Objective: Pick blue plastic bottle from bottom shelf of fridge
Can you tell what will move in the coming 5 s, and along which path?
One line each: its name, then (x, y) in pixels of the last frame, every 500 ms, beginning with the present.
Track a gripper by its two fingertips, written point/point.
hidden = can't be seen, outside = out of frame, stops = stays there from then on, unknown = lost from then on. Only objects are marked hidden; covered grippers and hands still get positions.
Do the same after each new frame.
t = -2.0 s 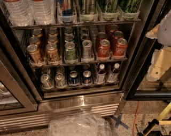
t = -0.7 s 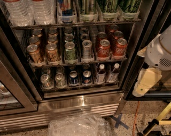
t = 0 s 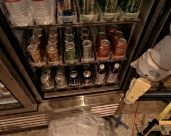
robot gripper with yellow fingers: (127, 102)/(131, 65) (122, 105)/(125, 68) (119, 106)/(122, 69) (108, 113)/(115, 81) (102, 112)/(114, 84) (98, 107)/(114, 83) (97, 106)/(115, 83) (95, 103)/(118, 84) (94, 97)/(119, 84) (94, 92)/(122, 82) (96, 88)/(126, 79)

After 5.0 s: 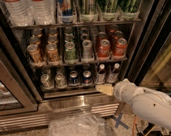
robot gripper with yellow fingers: (96, 88)/(126, 79) (96, 91)/(126, 82) (96, 100)/(125, 91) (88, 100)/(117, 92) (87, 98)/(116, 91) (84, 98)/(114, 92) (83, 96)/(111, 93) (84, 92)/(113, 91) (84, 90)/(113, 90) stops

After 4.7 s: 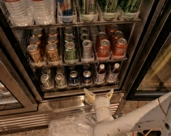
robot gripper with yellow fingers: (84, 89)/(113, 89) (85, 89)/(112, 89) (87, 88)/(110, 88) (89, 87)/(107, 86) (90, 86)/(108, 84) (90, 83)/(109, 82) (92, 80)/(110, 79) (93, 77)/(110, 77) (94, 76)/(110, 76) (94, 75)/(110, 75) (94, 74)/(108, 74)

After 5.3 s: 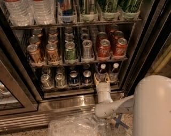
blue-labelled plastic bottle with white cap: (101, 73) (101, 73) (101, 74) (101, 74) (101, 74) (101, 74) (102, 74) (102, 73) (102, 73) (105, 75) (108, 77)
robot gripper with yellow fingers: (95, 74)/(107, 73) (95, 74)/(107, 74) (95, 74)/(107, 74) (95, 74)/(107, 74) (95, 74)/(107, 74) (95, 73)/(107, 74) (95, 73)/(107, 74) (95, 72)/(108, 73) (95, 72)/(108, 73) (97, 74)/(112, 75) (99, 76)/(114, 78)

